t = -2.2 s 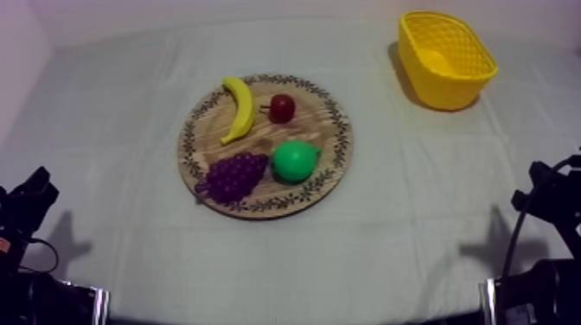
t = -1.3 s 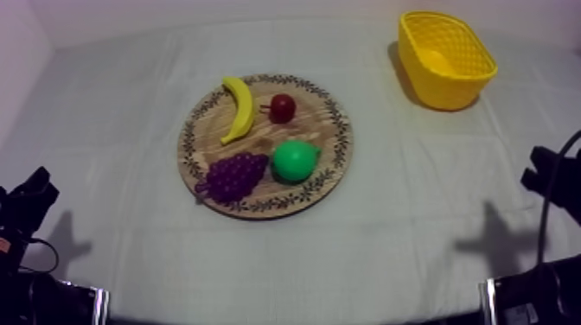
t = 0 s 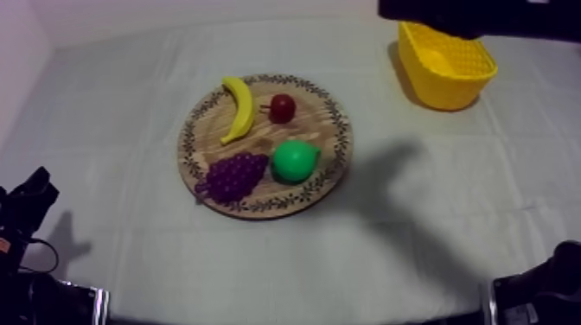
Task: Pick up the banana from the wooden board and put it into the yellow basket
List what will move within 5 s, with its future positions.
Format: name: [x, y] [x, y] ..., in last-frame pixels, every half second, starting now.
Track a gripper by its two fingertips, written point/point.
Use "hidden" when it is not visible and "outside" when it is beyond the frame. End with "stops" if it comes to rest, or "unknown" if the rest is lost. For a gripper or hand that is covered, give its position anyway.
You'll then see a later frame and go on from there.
yellow banana: [242, 109] [242, 109] [242, 109] [242, 109] [242, 109] [242, 109] [243, 109] [247, 103] [256, 79] [339, 19] [426, 13]
robot's right gripper: [385, 9]/[386, 9] [288, 60]/[291, 60] [249, 84]/[292, 80] [234, 81]/[304, 74] [222, 90]/[285, 83] [217, 99]/[271, 89] [224, 99]/[265, 90] [235, 106]/[255, 98] [240, 80]/[259, 74] [325, 7]/[345, 5] [421, 9]/[439, 10]

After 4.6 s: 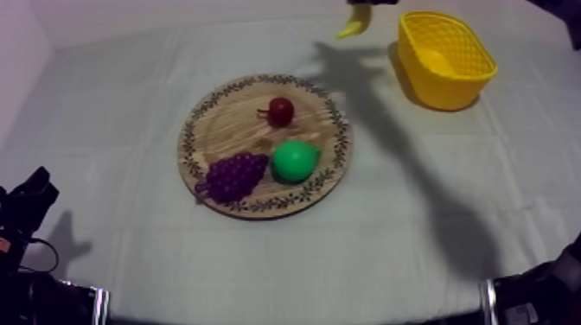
yellow banana: [360, 5] [442, 15] [458, 25] [455, 50] [449, 63] stops
robot's right gripper: [349, 0]/outside [433, 14]/[451, 15] [453, 20]/[470, 22] [441, 45]/[457, 45] [437, 41]/[462, 45] [478, 31]/[480, 31] [516, 68]/[517, 68] [525, 145]/[525, 145] [530, 170]/[531, 170] [542, 166]/[542, 166] [543, 166]/[544, 166]

